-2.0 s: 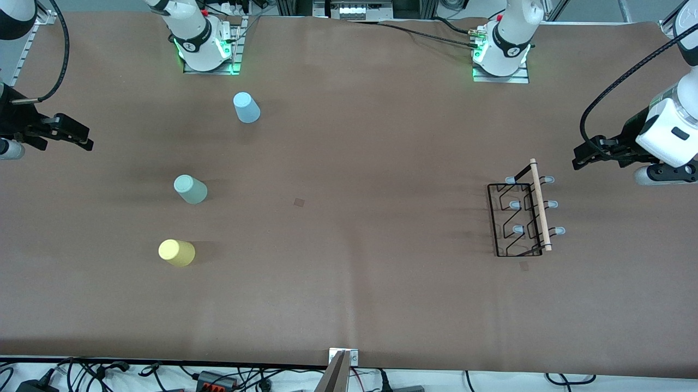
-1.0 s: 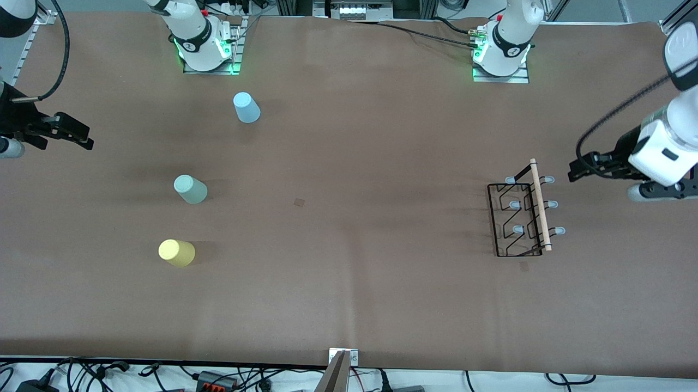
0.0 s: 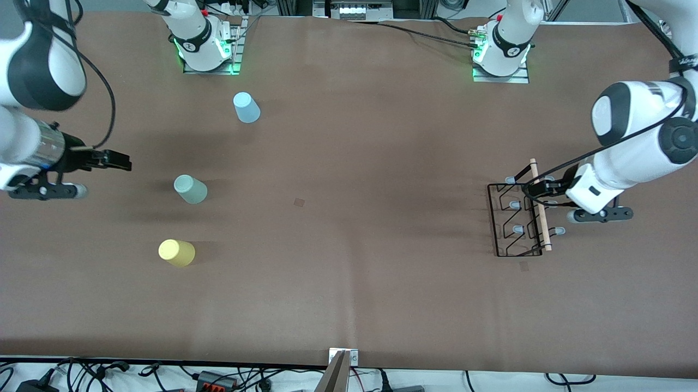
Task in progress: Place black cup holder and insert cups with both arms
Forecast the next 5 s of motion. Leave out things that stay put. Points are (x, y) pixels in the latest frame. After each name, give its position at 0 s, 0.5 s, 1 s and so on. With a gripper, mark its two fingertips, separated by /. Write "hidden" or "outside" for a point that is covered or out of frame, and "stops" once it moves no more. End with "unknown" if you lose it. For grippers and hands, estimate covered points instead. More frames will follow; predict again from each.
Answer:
black wire cup holder with wooden handle: (523, 213) (523, 213) (523, 213) (504, 207) (484, 201) (405, 181) (387, 168) (366, 164) (356, 166) (356, 171) (356, 172)
robot's left gripper: (532, 197)/(565, 195) (525, 203)/(556, 202) (533, 203)/(542, 203) (529, 201)/(535, 201) (488, 189)/(494, 189) (415, 168)/(421, 168) (381, 155)/(387, 155) (360, 147)/(365, 148) (349, 154)/(354, 154) (351, 160)/(359, 161) (363, 159)/(394, 158)
robot's right gripper: (92, 168)/(129, 168) (118, 179)/(152, 178) (136, 172)/(168, 172) (149, 181)/(179, 180) (162, 183)/(192, 182) (167, 184)/(196, 182) (166, 184)/(195, 183) (169, 184)/(198, 184) (174, 185)/(194, 185) (167, 192)/(189, 191) (177, 194)/(199, 192)

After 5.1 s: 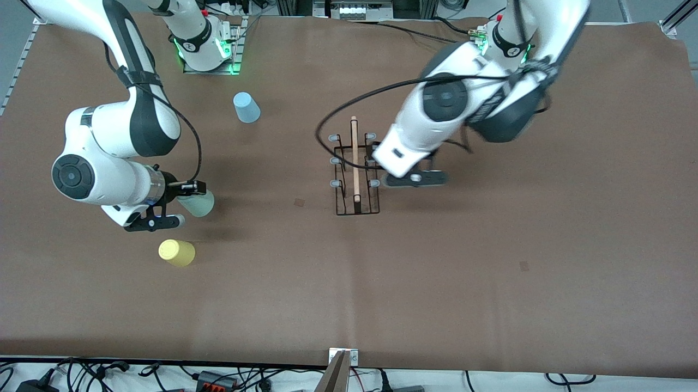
pale green cup: (195, 201) (243, 181) hidden hidden hidden hidden hidden hidden (338, 147) stops
robot's left gripper: (377, 159)/(411, 158) (522, 172)/(560, 167) (556, 174)/(594, 167) (543, 196)/(580, 191) (568, 180)/(611, 174) (571, 182)/(612, 176) (567, 182)/(609, 177) (571, 181)/(613, 175) (572, 179)/(614, 174) stops
robot's right gripper: (179, 193)/(201, 192) (222, 172)/(246, 170) (285, 138)/(309, 137) (310, 131)/(332, 129) (315, 134)/(337, 132) (320, 135)/(341, 133) (321, 139)/(343, 137) (311, 148)/(343, 147) (224, 192)/(256, 203) (166, 228)/(198, 236) (143, 246)/(175, 249)

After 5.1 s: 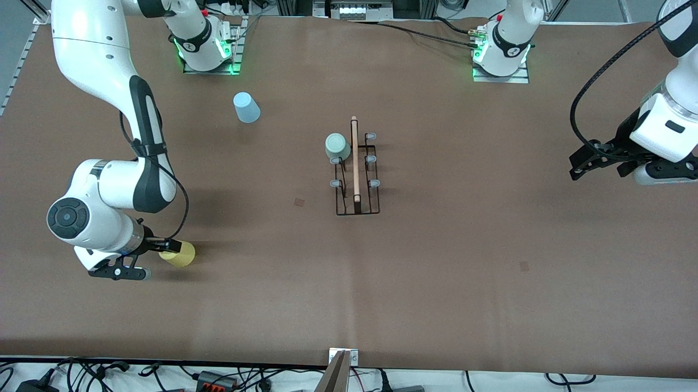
yellow cup: (177, 253) (177, 253) (177, 253) (177, 253) (184, 254) (227, 242) (291, 214) (327, 193) (331, 190) stops
robot's right gripper: (142, 246)/(174, 250) (151, 249)/(182, 249) (152, 251)/(182, 251) (159, 251)/(188, 251) (167, 251)/(188, 250) (208, 245)/(230, 239) (280, 209)/(304, 206) (321, 181)/(344, 180) stops

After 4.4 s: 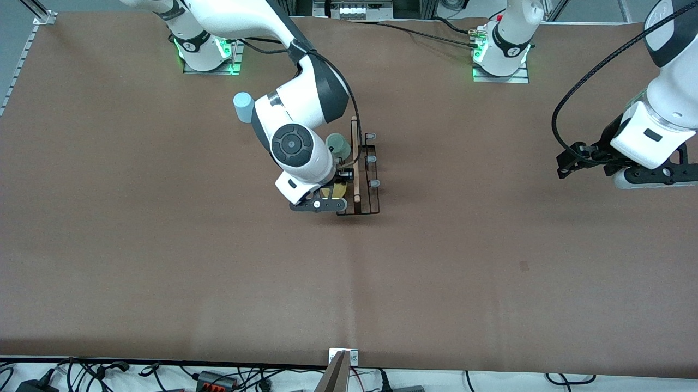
robot's right gripper: (319, 182)/(342, 182) (320, 184)/(343, 184) (324, 184)/(346, 184) (319, 184)/(351, 184) (271, 193)/(307, 196) (179, 206)/(218, 209) (146, 211)/(182, 218) (68, 196)/(106, 203) (33, 181)/(76, 183) (45, 159)/(87, 160) (48, 148)/(89, 149)

